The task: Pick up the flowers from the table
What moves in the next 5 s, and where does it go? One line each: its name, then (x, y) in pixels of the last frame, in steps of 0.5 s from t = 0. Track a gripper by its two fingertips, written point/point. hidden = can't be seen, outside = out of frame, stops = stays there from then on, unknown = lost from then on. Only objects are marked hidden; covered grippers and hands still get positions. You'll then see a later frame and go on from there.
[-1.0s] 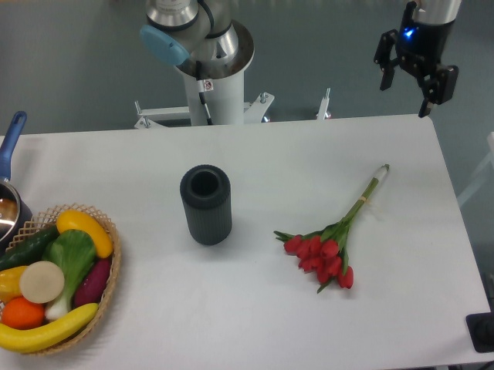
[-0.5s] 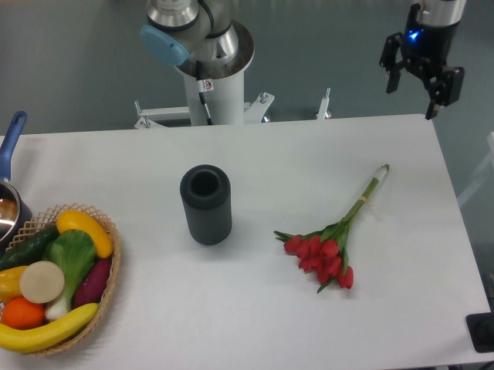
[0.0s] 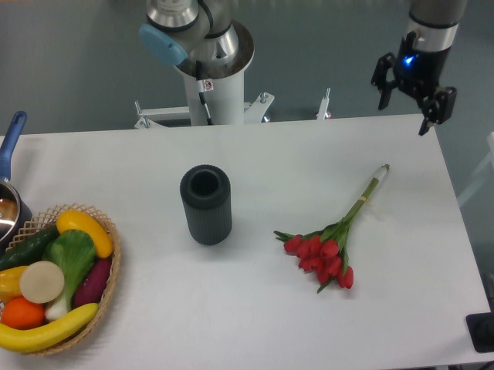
bouquet of red tulips: (334, 236) (334, 236) (334, 236) (334, 236) (334, 236) (334, 236) (333, 235) (337, 235) (345, 236) (350, 226) (352, 208)
gripper: (422, 131)/(384, 108) (396, 162)/(358, 139) (371, 204)/(335, 183) (368, 221)/(333, 200) (362, 231)/(328, 210) (358, 234)/(326, 213) (350, 231)/(332, 219) (352, 231)/(340, 223) (357, 229)/(347, 224) (367, 225)/(354, 220) (360, 206)/(345, 200)

